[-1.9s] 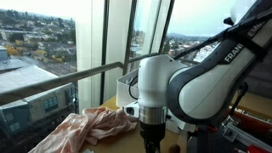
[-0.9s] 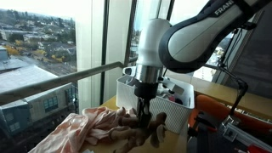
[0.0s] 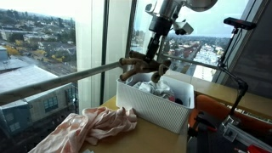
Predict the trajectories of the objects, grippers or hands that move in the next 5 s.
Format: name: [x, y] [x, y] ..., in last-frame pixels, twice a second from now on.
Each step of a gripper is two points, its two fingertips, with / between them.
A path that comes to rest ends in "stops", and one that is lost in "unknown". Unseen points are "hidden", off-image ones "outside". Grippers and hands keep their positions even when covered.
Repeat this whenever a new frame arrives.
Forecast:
brown plush moose: [144, 67] [155, 78] [165, 94] [166, 98] [165, 95] [165, 93] [165, 93] [165, 93] hidden hidden [165, 93]
gripper: [145, 65]/[145, 66] [156, 67]/[156, 68] [164, 96]/[164, 97] [165, 102]/[165, 103] [164, 97]/[163, 102] [158, 72]/[157, 78] [138, 79]/[139, 89] [115, 121]/[120, 144] [112, 116]/[117, 137] [115, 119]/[122, 139] [120, 117]/[126, 133]

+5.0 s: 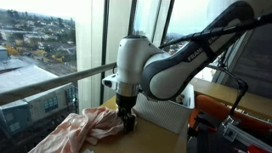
pink shirt: [87, 130] [87, 130] [88, 129] [91, 123] [102, 102] [122, 76] [143, 52] [153, 44] [154, 49] [151, 63] [148, 77]
red plush radish with green leaves: hidden hidden hidden [67, 151] [63, 151] [77, 143] [85, 139] stops
gripper: [120, 117]/[126, 133] [123, 122]/[127, 134] [124, 123]/[125, 127] [120, 101]/[121, 102] [124, 66]/[124, 67] [137, 33]/[137, 34] outside outside [170, 1]/[169, 2] [160, 44]/[160, 45] [158, 70]/[158, 71]

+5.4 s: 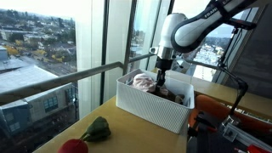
gripper: [157, 90]/[157, 91] [156, 90]/[156, 94] [152, 78]/[152, 85] [139, 69]/[140, 78] [121, 91]/[124, 106] [103, 118]/[105, 141] [88, 123]/[89, 148] [81, 124]/[82, 149] [75, 139]/outside [76, 146]/outside [78, 151]/outside

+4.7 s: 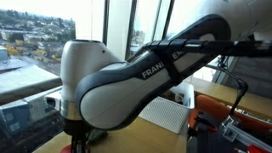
red plush radish with green leaves: [85, 142] [89, 133] [101, 108] [121, 86] [139, 64] [156, 65] [173, 85] [175, 97] [174, 99] [174, 98] [175, 96]
gripper: [78, 150]/outside [79, 146]/[79, 151] [98, 107]/[98, 110] [121, 83]/[121, 86] [137, 60]/[137, 61] [153, 60]/[154, 62] [170, 83]/[171, 84] [175, 99]/[175, 101] [172, 100]/[174, 106] [168, 80]/[169, 88] [166, 62]/[167, 69]

